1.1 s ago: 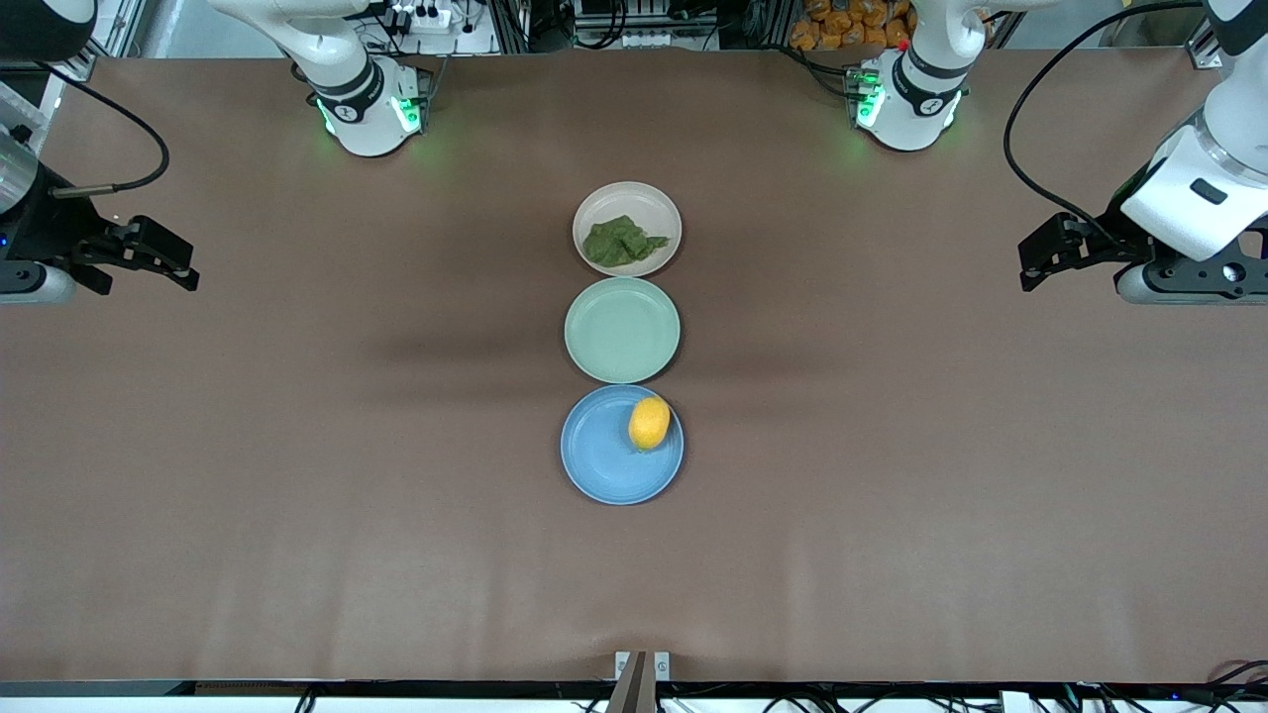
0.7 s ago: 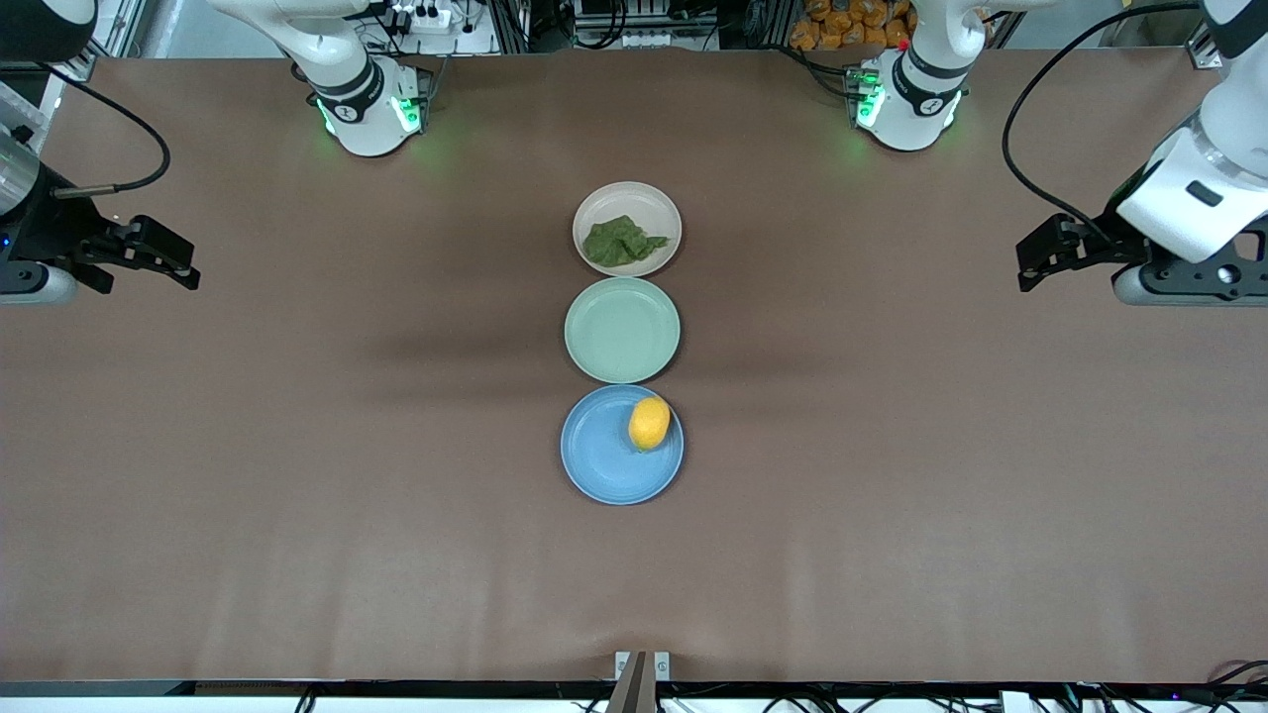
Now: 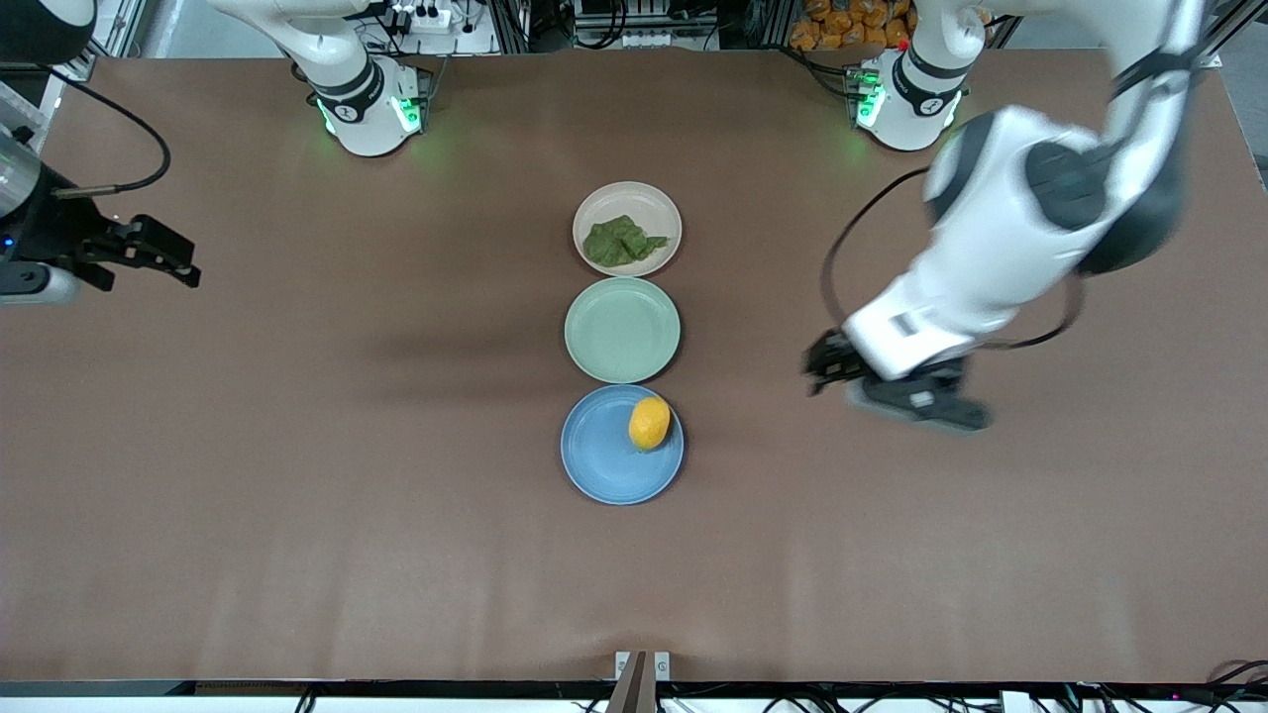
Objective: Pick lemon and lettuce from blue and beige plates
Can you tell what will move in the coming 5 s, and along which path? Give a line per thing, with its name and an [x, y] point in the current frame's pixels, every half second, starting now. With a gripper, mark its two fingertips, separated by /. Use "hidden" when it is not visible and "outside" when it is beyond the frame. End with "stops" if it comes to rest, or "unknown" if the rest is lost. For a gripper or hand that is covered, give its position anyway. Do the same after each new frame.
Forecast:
yellow lemon: [648, 422] [648, 422] [648, 422] [648, 422] [648, 422] [648, 422] [650, 426] [652, 431] [670, 444] hidden [904, 490]
robot's left gripper: [816, 391]/[888, 409] [676, 426]/[736, 445] [621, 418]/[674, 439] [615, 422]/[665, 443] [612, 422]/[660, 443] [613, 423]/[661, 443] [627, 434]/[658, 447] [627, 437]/[659, 451] [703, 469]/[741, 480] [826, 502]/[865, 509] [885, 505]/[921, 513]
robot's right gripper: [116, 283]/[195, 280] [182, 270]/[259, 260] [310, 263]/[379, 256] [487, 232]/[547, 239] [570, 229]/[622, 241] [594, 237]/[641, 250] [595, 239]/[641, 252] [595, 236]/[641, 248] [602, 231]/[647, 242] [604, 233]/[649, 245] [612, 238]/[641, 246]

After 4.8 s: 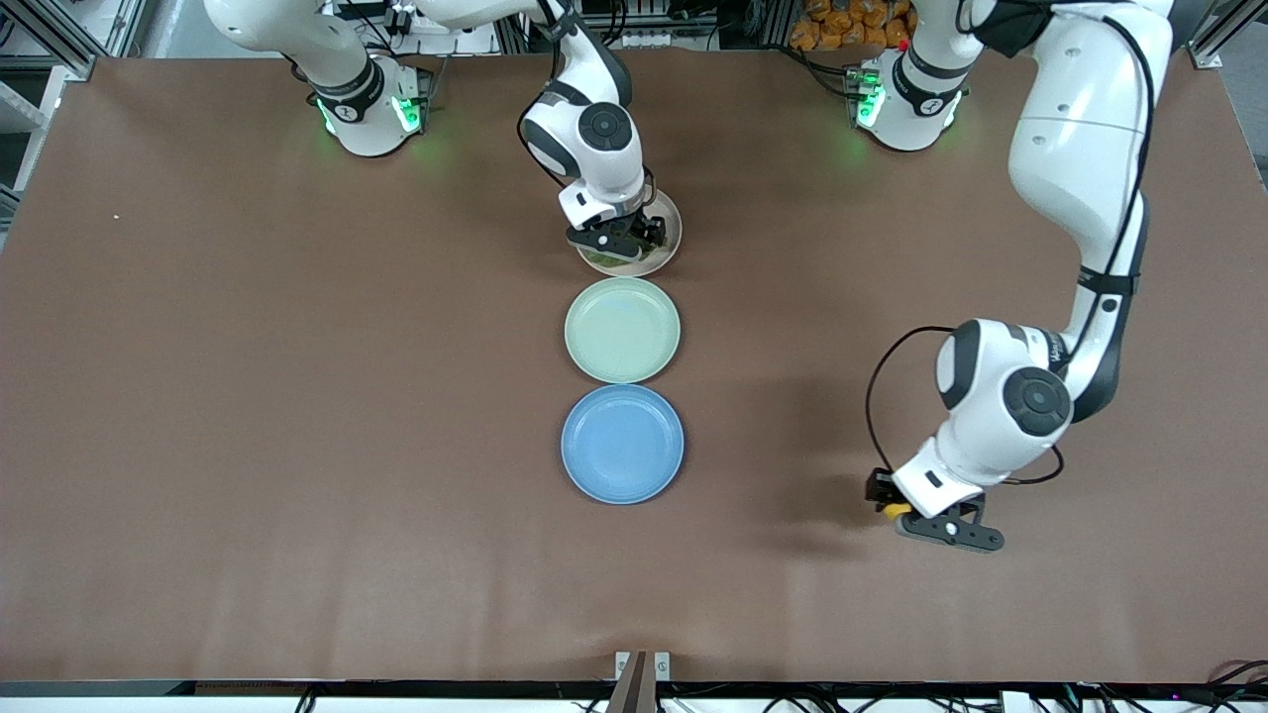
green lettuce leaf: [624, 242] [624, 242] [614, 246] [588, 257] [486, 302] [385, 347] [290, 390] [298, 392] [315, 401] stops
robot's left gripper: [878, 508]/[915, 516] [873, 498]/[908, 506] [870, 497]/[917, 508] [895, 503]/[956, 517] [936, 433]/[1008, 446] [991, 331]/[1072, 340] [1031, 304]/[1112, 308] [1044, 278]/[1127, 281] [1054, 277]/[1135, 278] [1057, 287]/[1140, 288] [1066, 290]/[1151, 290]
robot's right gripper: [606, 234]/[648, 245] [617, 240]/[639, 246] [624, 240]/[633, 242] [598, 257]/[601, 257] [472, 337]/[474, 337] [310, 383]/[312, 383] [289, 385]/[291, 385] [290, 383]/[303, 381] [267, 380]/[312, 376] [194, 371]/[250, 363] [114, 367]/[183, 357]

